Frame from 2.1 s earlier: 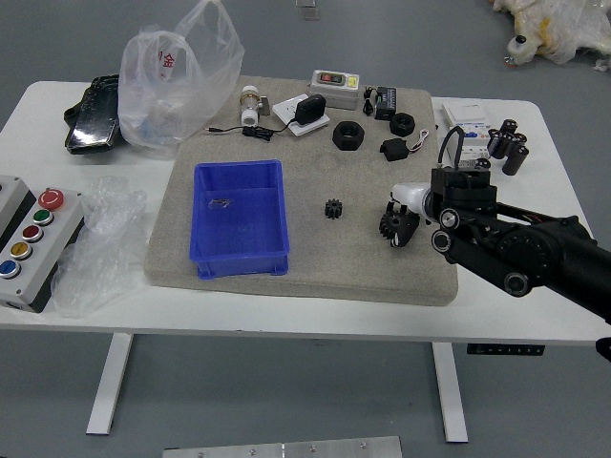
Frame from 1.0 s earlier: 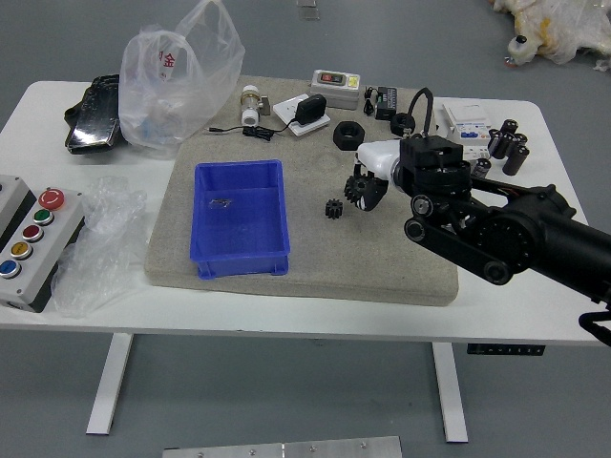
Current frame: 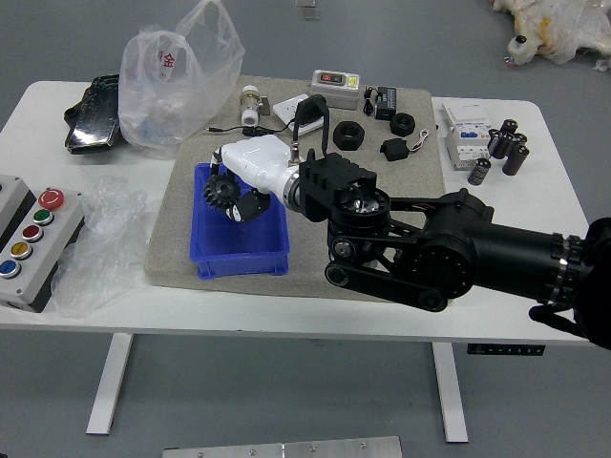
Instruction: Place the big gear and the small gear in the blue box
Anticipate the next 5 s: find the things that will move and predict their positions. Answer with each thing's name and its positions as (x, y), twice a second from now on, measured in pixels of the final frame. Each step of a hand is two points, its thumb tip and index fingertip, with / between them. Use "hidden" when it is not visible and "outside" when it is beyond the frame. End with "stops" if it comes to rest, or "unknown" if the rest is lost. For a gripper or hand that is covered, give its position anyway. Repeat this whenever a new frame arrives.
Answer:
big black gear: (221, 192) (232, 245) (238, 268) (243, 269) (244, 270) (244, 269) (244, 262) (244, 239) stops
small black gear: hidden hidden (333, 209) (333, 209) (333, 209) (333, 209) (333, 209) (334, 210) (331, 204) (291, 192) (234, 224)
blue plastic box: (240, 219) (239, 228) (238, 238) (238, 238) (238, 238) (238, 237) (239, 231) (243, 211) stops
right robot hand: (229, 215)/(214, 176) (254, 203)/(238, 144) (291, 175)/(285, 111) (322, 179)/(324, 126) (321, 205)/(322, 161) (321, 215)/(322, 177) (323, 222)/(322, 191) (331, 226)/(324, 203) (327, 216)/(323, 195) (289, 204)/(280, 180) (234, 236)/(220, 211)
human hand on the right: outside outside outside outside outside outside (228, 158)/(242, 185) (244, 148)/(256, 167) outside outside outside

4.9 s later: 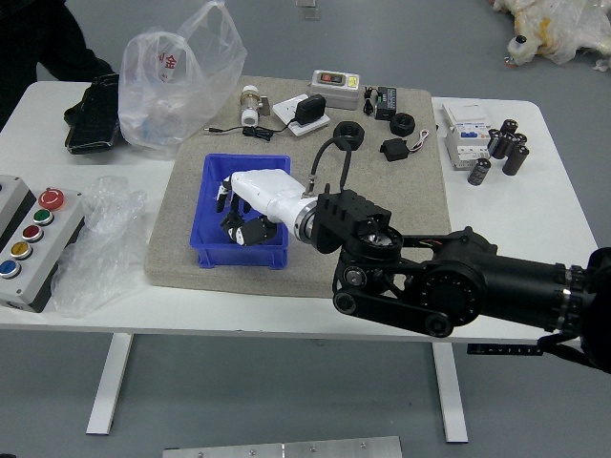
small black gear: (233, 224) (240, 223) (241, 230) stops
right robot hand: (233, 237)/(219, 211) (239, 235)/(227, 210) (238, 241)/(227, 217) (240, 241)/(228, 217) (241, 242)/(229, 218) (240, 241)/(229, 216) (240, 240)/(229, 212) (243, 225)/(234, 196) (265, 186)/(262, 158) (339, 141)/(342, 108) (411, 110)/(426, 89)

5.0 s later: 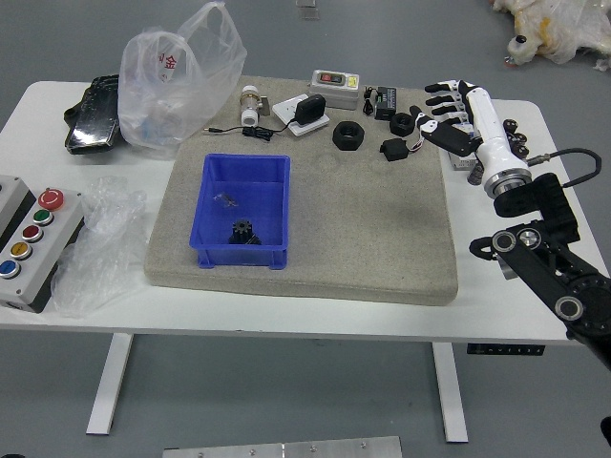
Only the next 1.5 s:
right robot hand: (411, 110)/(426, 89) (462, 106)/(475, 94) (510, 90)/(523, 79) (504, 101)/(516, 92)
left robot hand: outside (59, 456)/(86, 454) (69, 456)/(81, 433) (59, 456)/(83, 450)

